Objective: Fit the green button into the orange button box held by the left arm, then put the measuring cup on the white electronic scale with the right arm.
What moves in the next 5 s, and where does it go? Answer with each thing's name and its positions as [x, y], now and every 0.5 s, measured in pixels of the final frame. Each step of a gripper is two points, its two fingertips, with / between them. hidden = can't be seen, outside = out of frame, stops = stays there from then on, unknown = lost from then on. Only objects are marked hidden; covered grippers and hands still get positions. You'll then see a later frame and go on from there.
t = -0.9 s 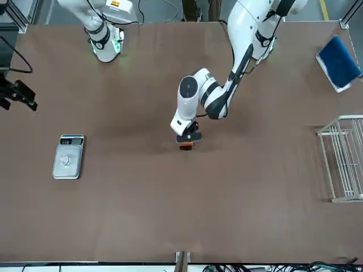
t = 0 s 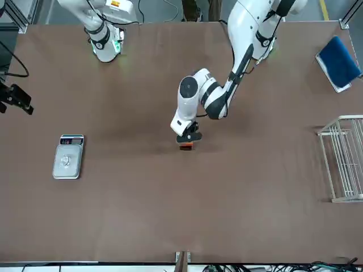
left gripper: [31, 113]/[3, 112] [32, 112]/[4, 111] [32, 111]/[5, 110] [33, 111]/[5, 110] [34, 111]/[6, 110] [35, 111]/[8, 110] [35, 111]/[8, 110] [36, 111]/[9, 110] [36, 111]/[10, 110] stops
right gripper: [178, 139]/[194, 138] [178, 140]/[194, 138] [178, 140]/[195, 138] [178, 140]/[195, 138] [179, 141]/[195, 139] [179, 141]/[196, 139] [197, 141]/[215, 139] [225, 140]/[246, 138] [262, 134]/[285, 132] [295, 124]/[319, 122] [300, 120]/[326, 120]

